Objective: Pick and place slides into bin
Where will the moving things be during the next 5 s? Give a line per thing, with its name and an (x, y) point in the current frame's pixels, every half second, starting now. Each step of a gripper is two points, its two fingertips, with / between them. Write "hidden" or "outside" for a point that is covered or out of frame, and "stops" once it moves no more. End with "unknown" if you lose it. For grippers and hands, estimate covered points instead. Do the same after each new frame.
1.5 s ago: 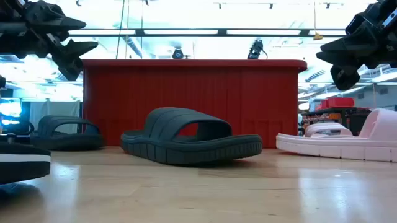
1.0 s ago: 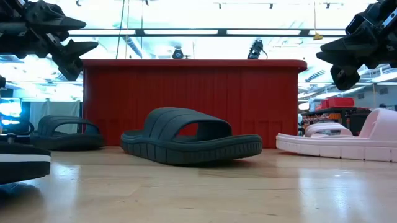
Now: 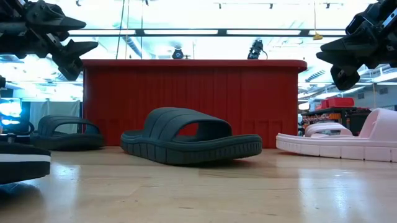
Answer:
pink slide sandal: (330, 136) (330, 136) (330, 136) (330, 136) (330, 136) (330, 136) (330, 136) (330, 136) (329, 136) (328, 136) (366, 116)
pink slide sandal: (359, 140) (359, 140) (359, 140) (359, 140) (359, 140) (359, 140) (359, 140) (359, 140) (359, 140) (359, 140) (367, 141)
robot's left gripper: (96, 43)/(84, 24) outside outside outside outside outside outside outside stops
robot's right gripper: (321, 49)/(317, 56) (321, 49)/(317, 56) (320, 20)/(315, 28) outside outside outside (347, 115)/(346, 115) (342, 130)/(342, 125) (342, 144)/(344, 138) (343, 146)/(343, 146) (391, 91)/(391, 92)

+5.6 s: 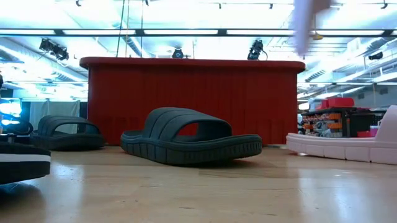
pink slide sandal: (310, 6) (262, 0) hidden hidden hidden hidden hidden hidden hidden hidden hidden
pink slide sandal: (369, 141) (369, 141) (369, 141) (369, 141) (369, 141) (369, 141) (369, 141) (369, 141) (371, 141) (373, 142) (372, 116)
robot's right gripper: outside outside (239, 79)/(239, 78) (230, 113)/(230, 112) (221, 115)/(221, 115) (219, 108)/(220, 105) (243, 2)/(242, 9) outside outside/(381, 83) outside/(394, 123) outside

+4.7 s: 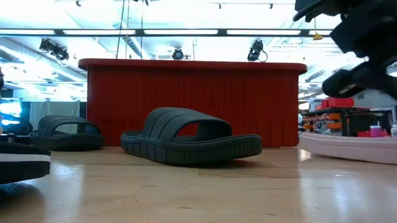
pink slide sandal: (378, 142) (367, 98) (267, 0) (244, 22) hidden hidden hidden hidden hidden hidden hidden
robot's right gripper: outside outside outside (244, 7)/(244, 7) (238, 83)/(238, 83) (239, 113)/(239, 113) (247, 115)/(247, 115) (244, 113)/(245, 112) (217, 105)/(217, 105) (214, 110)/(215, 110) (210, 112)/(212, 112)

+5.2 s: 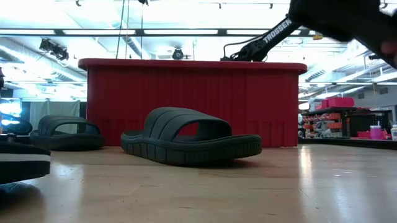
robot's left gripper: outside outside outside outside outside outside outside (171, 7)/outside (172, 97)/(188, 78) (159, 118)/(171, 107) (166, 121)/(173, 111)
robot's right gripper: (211, 118)/(213, 119) (212, 122)/(213, 123) (217, 117)/(217, 117) (227, 109)/(227, 109) (226, 108)/(226, 108) (219, 105)/(221, 107) (208, 44)/(205, 50) outside outside outside outside

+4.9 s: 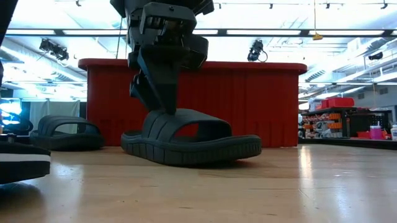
dark grey slide sandal: (189, 139) (177, 125) (186, 47) (191, 0) hidden hidden hidden hidden hidden hidden hidden
robot's left gripper: (164, 123)/(173, 111) (162, 82)/(163, 81) outside (172, 13)/(173, 13) (180, 86)/(180, 85) (200, 79)/(200, 79) (229, 86)/(230, 85) (241, 109)/(242, 107) (246, 94)/(251, 79) (244, 74)/(250, 60) (248, 103)/(256, 92)
robot's right gripper: outside outside outside outside (247, 4)/(247, 10) (244, 16)/(246, 21) (240, 24)/(243, 28) (240, 24)/(243, 28) (246, 28)/(249, 31) (256, 31)/(257, 34) (255, 31)/(257, 34)

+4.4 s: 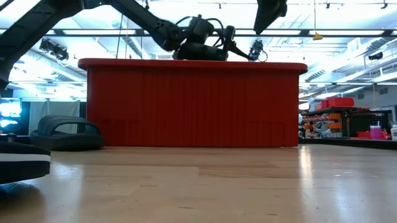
robot's left gripper: (248, 71)/(252, 57) (244, 98)/(252, 86) (245, 104)/(255, 92) (236, 78)/(244, 66) (199, 29)/(205, 15) outside (51, 59)/(62, 53) (60, 94)/(70, 92) (86, 93)/(91, 90) (75, 121)/(85, 120) (80, 147)/(89, 151)
robot's right gripper: (256, 32)/(257, 35) (256, 31)/(257, 34) (255, 30)/(257, 33) (255, 27)/(257, 31) (260, 29)/(261, 32) (255, 27)/(256, 30) (251, 24)/(252, 28) (251, 23)/(252, 27) outside/(228, 2) (243, 40)/(235, 48) (243, 40)/(235, 48)

